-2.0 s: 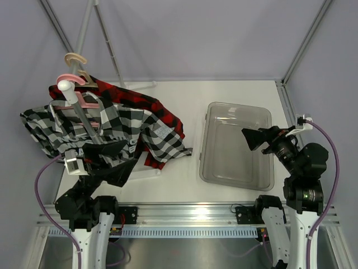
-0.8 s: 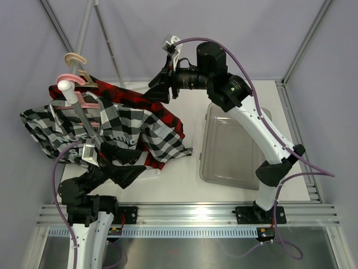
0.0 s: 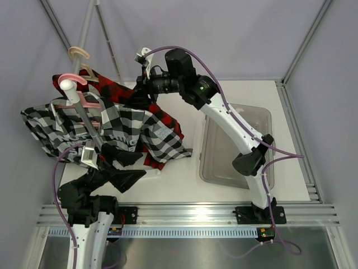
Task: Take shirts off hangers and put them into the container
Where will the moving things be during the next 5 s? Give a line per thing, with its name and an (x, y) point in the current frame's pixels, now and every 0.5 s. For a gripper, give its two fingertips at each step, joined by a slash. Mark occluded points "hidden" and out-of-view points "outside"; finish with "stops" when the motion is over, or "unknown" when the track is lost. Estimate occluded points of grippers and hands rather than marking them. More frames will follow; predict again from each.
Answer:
red and black plaid shirt: (126, 115) (127, 113) (120, 111) (113, 109) (117, 109) (119, 108) (120, 108) (114, 108) (109, 108) (107, 111) (125, 111)
beige hanger: (100, 87) (99, 86) (92, 83) (88, 81) (92, 81) (94, 80) (94, 81) (89, 80) (83, 82) (81, 88) (106, 87)
robot's left gripper: (142, 154)/(145, 170) (143, 154)/(145, 171) (144, 155)/(146, 171) (147, 156)/(147, 170) (147, 156)/(148, 171) (148, 157)/(149, 170) (148, 157)/(149, 171) (149, 158)/(150, 171) (150, 158)/(150, 171) (150, 159)/(150, 172) (146, 153)/(151, 166)
robot's right gripper: (128, 102)/(131, 95) (125, 93)/(128, 84) (111, 93)/(112, 84) (115, 96)/(117, 86) (124, 96)/(129, 80) (139, 90)/(145, 76) (136, 94)/(141, 82) (133, 88)/(134, 88) (129, 80)/(129, 80) (120, 81)/(120, 81) (141, 86)/(141, 86)

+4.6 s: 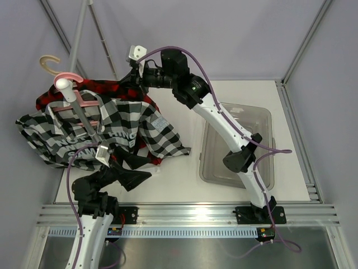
red and black plaid shirt: (106, 113) (132, 110) (162, 106) (196, 101) (210, 108) (212, 116) (214, 123) (214, 124) (212, 123) (207, 122) (208, 123)
beige hanger: (81, 91) (116, 85) (153, 80) (192, 75) (211, 82) (211, 89) (211, 96) (211, 97) stops
robot's left gripper: (150, 159)/(151, 172) (145, 151)/(151, 163) (170, 136)/(178, 150) (192, 87)/(212, 98) (194, 87)/(213, 95) (195, 72)/(215, 77) (204, 76)/(218, 79) (210, 76)/(217, 78) (212, 78)/(214, 78) (205, 71)/(207, 72) (206, 71)/(208, 72)
robot's right gripper: (121, 83)/(121, 83) (150, 88)/(150, 88) (183, 65)/(183, 65) (229, 76)/(229, 75) (256, 99)/(257, 98) (255, 108)/(255, 108) (251, 113)/(251, 113) (249, 114)/(250, 114) (249, 115)/(249, 115) (244, 122)/(257, 115) (236, 137)/(244, 133)

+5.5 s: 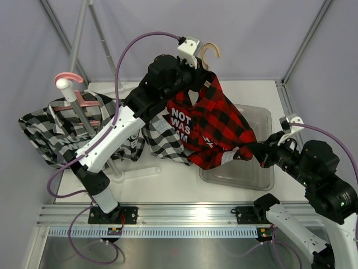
red and black plaid shirt: (209, 124) (221, 128) (228, 138) (224, 132) (213, 132) (210, 127) (229, 88) (262, 71) (292, 90) (279, 92) (266, 94)
beige hanger: (209, 97) (213, 92) (219, 93) (224, 92) (232, 98) (223, 118) (202, 146) (194, 162) (196, 166) stops
black and white plaid shirt: (99, 131) (99, 131) (99, 131) (99, 131) (99, 131) (99, 131) (95, 131) (91, 132) stops
clear plastic container: (237, 146) (242, 148) (245, 149) stops
robot's left gripper: (207, 70)/(209, 71) (208, 65)/(210, 66) (216, 69)/(218, 70) (217, 64)/(219, 64) (223, 69)/(224, 69) (217, 74)/(217, 76) (185, 129)/(186, 130) (187, 144)/(189, 145) (191, 147)/(193, 148) (193, 148)/(194, 149) (190, 148)/(191, 149)
robot's right gripper: (248, 144)/(248, 144) (280, 165)/(280, 165) (299, 182)/(299, 182) (254, 154)/(254, 154) (235, 120)/(235, 120) (226, 105)/(226, 105) (256, 3)/(256, 3) outside outside outside outside

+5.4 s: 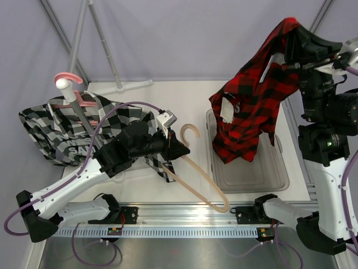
red and black plaid shirt: (255, 96) (246, 130) (243, 156) stops
beige hanger: (195, 169) (195, 173) (199, 172) (207, 159) (211, 148) (214, 142) (211, 142) (210, 141) (200, 105) (177, 78) (129, 76)
robot's left gripper: (188, 149)/(190, 150) (187, 153)/(189, 154) (197, 155)/(199, 157) (204, 138)/(205, 139) (216, 117)/(218, 119) (213, 120)/(215, 121) (210, 120)/(212, 121) (210, 118)/(213, 121) (205, 120)/(218, 140) (201, 182)/(215, 204) (157, 185)/(176, 195)
robot's right gripper: (292, 20)/(292, 20) (285, 86)/(285, 86) (241, 141)/(241, 141) (242, 129)/(257, 134) (238, 169)/(249, 162) (245, 177)/(257, 169) (244, 176)/(255, 169) (247, 174)/(247, 174) (251, 155)/(251, 155) (207, 103)/(207, 103) (168, 84)/(168, 84)

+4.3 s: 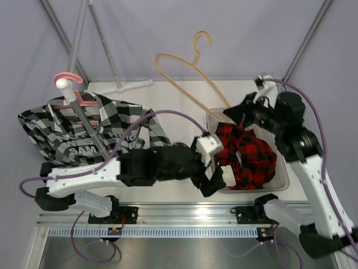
beige hanger: (194, 79) (141, 76) (107, 77) (89, 87) (85, 85) (87, 81) (94, 82) (92, 81) (89, 80) stops
black and white plaid shirt: (91, 132) (91, 132) (91, 132) (91, 132) (91, 132) (92, 132) (93, 132) (93, 132) (93, 132) (97, 129) (103, 129)
robot's left gripper: (212, 163)/(226, 185) (163, 183)/(182, 196) (155, 185)/(173, 194) (156, 185)/(174, 193) (158, 185)/(176, 193) (161, 185)/(179, 194) (162, 186)/(180, 195) (164, 187)/(182, 196) stops
robot's right gripper: (226, 112)/(226, 112) (182, 91)/(182, 91) (153, 90)/(153, 90) (138, 96)/(138, 96) (131, 87)/(131, 87) (142, 90)/(142, 90) (148, 102)/(153, 91) (146, 96)/(150, 80) (134, 114)/(135, 100) (132, 106)/(132, 106) (120, 97)/(120, 96)

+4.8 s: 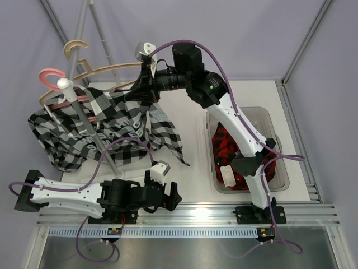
beige hanger: (92, 77) (87, 79) (92, 80) (97, 72) (90, 74) (84, 77) (85, 77) (87, 78) (89, 78) (93, 78) (92, 79)
black and white plaid shirt: (102, 127) (106, 134) (122, 135) (151, 134) (179, 141) (193, 148) (193, 153) (196, 156) (199, 158) (199, 160) (196, 158)
pink hanger: (78, 104) (81, 111) (101, 111) (143, 110) (176, 115) (190, 122) (191, 128) (191, 132) (190, 134) (191, 136) (187, 135)
robot's left gripper: (163, 189)/(181, 198) (163, 189)/(181, 197) (164, 188)/(181, 198) (175, 172)/(193, 185) (177, 103)/(203, 110) (168, 91)/(194, 97) (174, 98)/(198, 105) (169, 97)/(189, 102) (186, 101)/(187, 101) (185, 103)/(187, 104) (180, 101)/(182, 102)
robot's right gripper: (126, 97)/(126, 96) (116, 102)/(116, 102) (135, 106)/(135, 105) (178, 113)/(179, 112) (223, 122)/(224, 122) (229, 138)/(230, 137) (232, 146)/(232, 145) (234, 150)/(234, 149) (235, 152)/(235, 152) (237, 159)/(250, 141) (243, 171)/(255, 156)

